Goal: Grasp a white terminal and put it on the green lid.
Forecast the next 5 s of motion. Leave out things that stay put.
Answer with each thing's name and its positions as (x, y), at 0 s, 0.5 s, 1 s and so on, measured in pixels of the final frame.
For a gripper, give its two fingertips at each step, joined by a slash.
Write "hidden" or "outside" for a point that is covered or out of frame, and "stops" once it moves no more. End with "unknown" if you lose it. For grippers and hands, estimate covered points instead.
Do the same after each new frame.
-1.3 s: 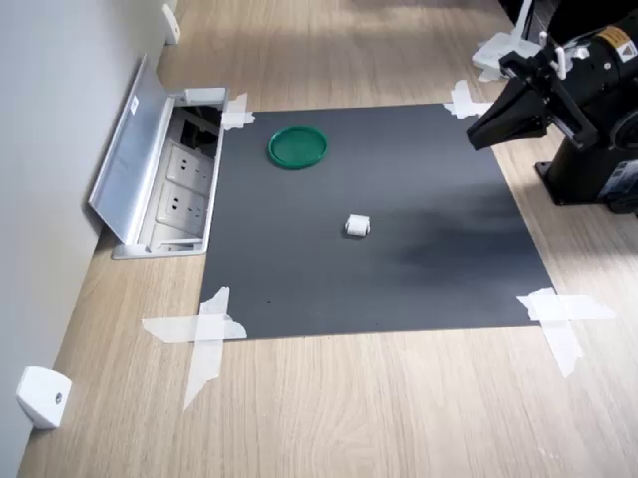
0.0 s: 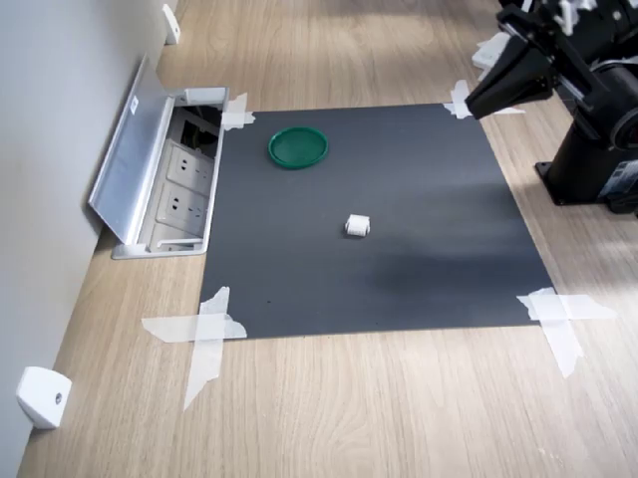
black two-finger gripper: (467, 103)/(476, 117) (415, 111)/(437, 127) (364, 119)/(399, 136) (351, 144)/(393, 155) (356, 178)/(398, 182) (349, 206)/(387, 210) (342, 211)/(380, 217) (340, 219)/(377, 224) (342, 225)/(377, 230) stops

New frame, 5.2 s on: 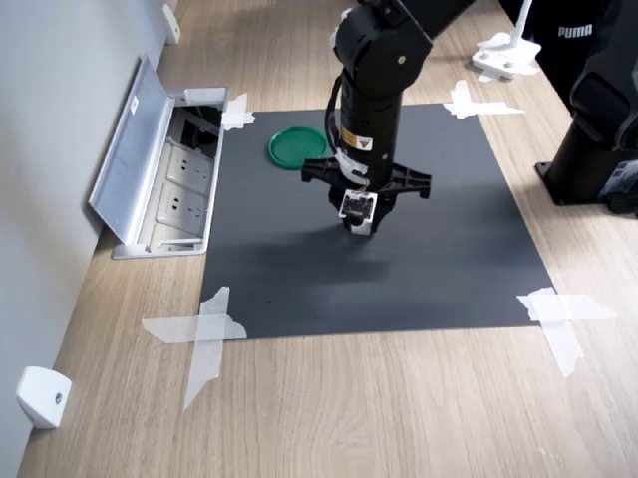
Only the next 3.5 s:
white terminal block: (361, 224) (310, 122) (296, 90) (299, 130) (297, 139) stops
black two-finger gripper: (347, 227)/(373, 232) (297, 123)/(324, 129) (286, 89)/(306, 98) (290, 129)/(308, 137) (277, 124)/(303, 136) (280, 72)/(300, 90) (356, 17)/(365, 33) (441, 83)/(448, 101)

